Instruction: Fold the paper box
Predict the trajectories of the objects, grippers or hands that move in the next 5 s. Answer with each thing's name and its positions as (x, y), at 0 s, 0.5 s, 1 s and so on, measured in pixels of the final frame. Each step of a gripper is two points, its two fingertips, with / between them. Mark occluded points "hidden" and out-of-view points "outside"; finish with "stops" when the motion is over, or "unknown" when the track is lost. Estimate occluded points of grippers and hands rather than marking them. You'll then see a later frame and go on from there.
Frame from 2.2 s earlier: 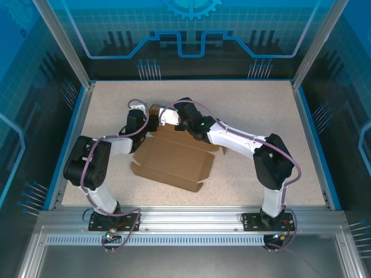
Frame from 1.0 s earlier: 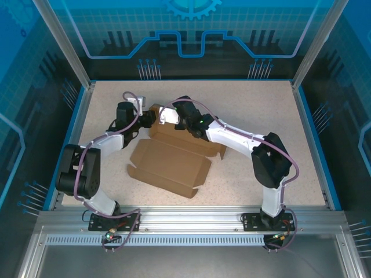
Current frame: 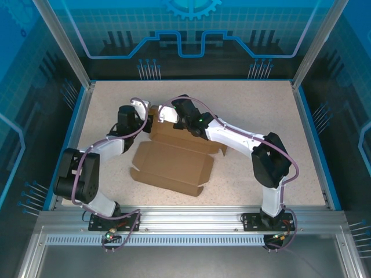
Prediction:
robot's left gripper: (150, 115)/(151, 115) (147, 116)/(148, 116) (143, 116)/(144, 117) stops
robot's right gripper: (176, 112)/(176, 111) (178, 118)/(180, 111) (191, 116)/(201, 105) (200, 126)/(213, 120) (193, 129)/(204, 126) (194, 131)/(204, 129) (200, 140)/(212, 137) (201, 154)/(213, 151) (198, 155)/(212, 154) (200, 151)/(214, 150) (196, 146)/(209, 145)

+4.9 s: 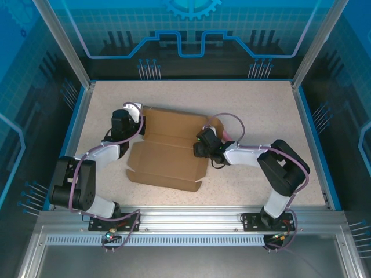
robot's right gripper: (198, 148)/(211, 147) (192, 147)/(204, 145) (187, 149)/(198, 146) (189, 145)/(200, 140) (216, 140)/(228, 135) (232, 140)/(243, 139) (219, 137)/(226, 136) (210, 139)/(217, 137) (205, 137)/(212, 134) (202, 132)/(208, 129) (201, 127)/(207, 124)

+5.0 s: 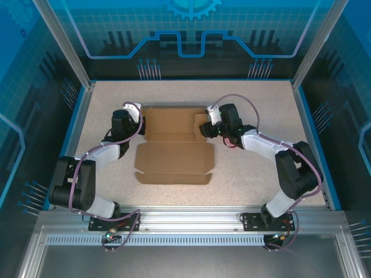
brown cardboard box: (174, 145) (173, 146) (175, 145) (177, 144) (175, 146) (174, 149) (173, 153) (172, 155) (172, 155) (168, 153) (164, 150)
robot's left gripper: (142, 116)/(143, 117) (142, 117)/(143, 117) (142, 117)/(143, 117) (143, 117)/(144, 117) (143, 117)/(144, 118) (144, 118)/(145, 119) (149, 117)/(150, 117) (151, 118)/(152, 118) (147, 121)/(154, 126) (146, 118)/(153, 123) (151, 118)/(153, 119)
robot's right gripper: (201, 127)/(208, 123) (200, 128)/(207, 124) (203, 122)/(207, 121) (207, 120)/(209, 120) (205, 125)/(211, 125) (199, 125)/(213, 121) (194, 119)/(206, 111) (188, 129)/(197, 122) (188, 129)/(196, 123) (187, 129)/(194, 123) (185, 130)/(192, 125)

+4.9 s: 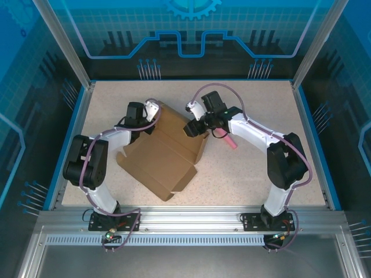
brown cardboard box: (165, 151) (162, 149) (162, 149) (161, 150) (162, 148) (163, 144) (162, 143) (161, 141) (161, 139) (162, 136) (160, 134)
robot's left gripper: (150, 118)/(153, 120) (150, 117)/(151, 118) (147, 116)/(152, 119) (143, 115)/(152, 120) (134, 114)/(148, 117) (120, 136)/(136, 132) (112, 151)/(127, 141) (124, 151)/(134, 141) (130, 145)/(135, 140) (131, 135)/(132, 135) (129, 122)/(130, 122)
robot's right gripper: (185, 131)/(192, 125) (183, 130)/(190, 124) (184, 130)/(190, 125) (184, 130)/(190, 125) (187, 130)/(193, 127) (197, 132)/(203, 130) (198, 133)/(204, 131) (197, 132)/(204, 130) (196, 132)/(203, 131) (195, 132)/(205, 130) (202, 123)/(213, 120)

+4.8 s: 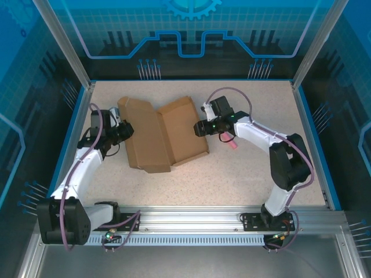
brown cardboard box: (162, 134) (157, 134) (162, 142) (161, 138) (161, 136) stops
pink toy microphone: (223, 133) (223, 133) (223, 133) (223, 133) (223, 133) (223, 133) (223, 133) (223, 133) (222, 134) (209, 136) (193, 138)
robot's left gripper: (131, 129)/(131, 128) (130, 120)/(131, 119) (136, 124)/(137, 124) (138, 121)/(139, 121) (144, 117)/(145, 117) (144, 116)/(145, 116) stops
robot's right gripper: (197, 130)/(208, 127) (205, 119)/(217, 117) (190, 135)/(200, 134) (187, 132)/(195, 131) (187, 134)/(194, 132) (199, 129)/(210, 127) (219, 130)/(229, 127) (219, 135)/(227, 132) (221, 136)/(226, 134) (209, 131)/(214, 130) (175, 135)/(179, 134)

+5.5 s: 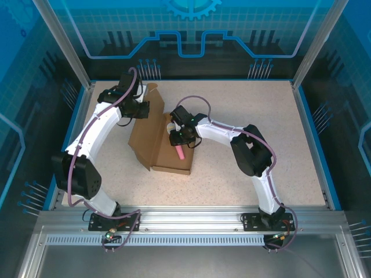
brown cardboard box: (162, 134) (162, 134) (171, 133) (181, 132) (185, 134) (188, 136) (188, 135) stops
pink toy microphone: (176, 141) (174, 144) (177, 145) (187, 145) (196, 155) (201, 162) (201, 160) (203, 158) stops
robot's left gripper: (144, 113)/(145, 113) (144, 113)/(145, 113) (157, 107)/(158, 108) (179, 105)/(180, 106) (193, 109)/(193, 110) (193, 109)/(193, 110) (193, 109)/(193, 111) (193, 105)/(195, 111) (188, 93)/(194, 104) (138, 101)/(155, 108) (142, 127)/(156, 129)
robot's right gripper: (173, 143)/(179, 142) (173, 141)/(182, 140) (203, 124)/(214, 123) (225, 129)/(236, 129) (227, 120)/(236, 115) (221, 117)/(228, 108) (220, 112)/(223, 107) (222, 111)/(222, 110) stops

